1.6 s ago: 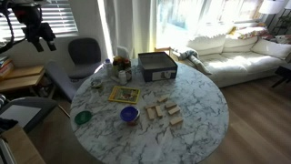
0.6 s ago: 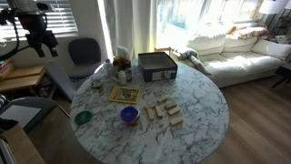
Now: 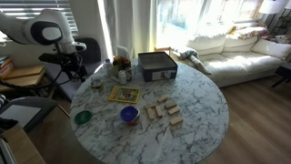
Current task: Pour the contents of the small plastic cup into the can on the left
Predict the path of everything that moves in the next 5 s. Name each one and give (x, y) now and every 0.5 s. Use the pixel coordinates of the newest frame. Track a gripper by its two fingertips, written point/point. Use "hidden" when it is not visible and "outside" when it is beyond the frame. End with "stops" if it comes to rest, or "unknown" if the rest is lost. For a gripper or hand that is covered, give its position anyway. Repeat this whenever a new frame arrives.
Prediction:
gripper: (83, 82)/(71, 79) (84, 82)/(73, 79) (94, 90)/(84, 84) (100, 97)/(91, 90) (100, 101)/(93, 95) (102, 101)/(92, 93) (99, 101)/(89, 92) (95, 102)/(88, 95) (96, 99)/(92, 95) (94, 98)/(94, 98) (96, 99)/(92, 95)

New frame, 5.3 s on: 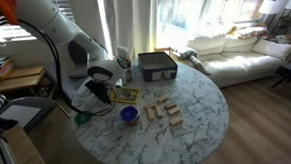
gripper: (98, 100)/(91, 93) (93, 100)/(90, 97) (91, 95)/(91, 95) (93, 97)/(89, 92) (92, 97)/(88, 89) (91, 94)/(90, 92) (92, 94)/(92, 93) (93, 98)/(91, 89) (93, 96)/(93, 87) (94, 92)/(94, 90) (95, 91)/(95, 90)

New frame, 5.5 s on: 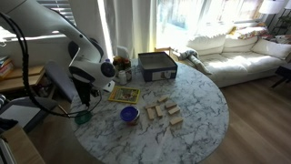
gripper: (89, 91)/(89, 90) (81, 88)/(81, 87) (81, 87)/(80, 87) (83, 85)/(82, 85) (87, 85)/(87, 85) (90, 84)/(89, 84) (92, 84)/(92, 84) (95, 85)/(94, 85) (95, 92)/(94, 92) (87, 96)/(86, 96) (79, 94)/(79, 93)

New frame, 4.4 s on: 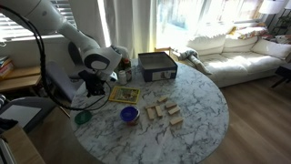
gripper: (89, 97)/(88, 96) (80, 94)/(80, 94) (76, 90)/(75, 89) (81, 86)/(81, 86) (81, 86)/(81, 85) (83, 90)/(83, 89) (83, 91)/(83, 91) (85, 94)/(84, 89) (91, 96)/(89, 83) (97, 83)/(92, 72) (99, 81)/(94, 72)

